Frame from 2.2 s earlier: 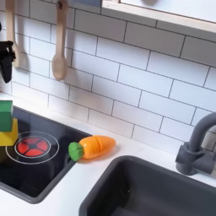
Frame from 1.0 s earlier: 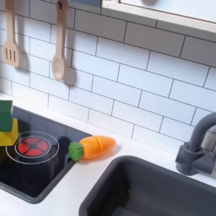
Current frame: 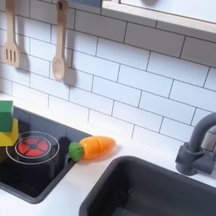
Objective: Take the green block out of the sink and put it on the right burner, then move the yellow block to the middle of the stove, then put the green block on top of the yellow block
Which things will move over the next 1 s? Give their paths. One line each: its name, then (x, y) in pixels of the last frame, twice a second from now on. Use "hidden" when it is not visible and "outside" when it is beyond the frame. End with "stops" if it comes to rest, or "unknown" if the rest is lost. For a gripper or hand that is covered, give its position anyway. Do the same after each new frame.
gripper: outside outside (12, 146)

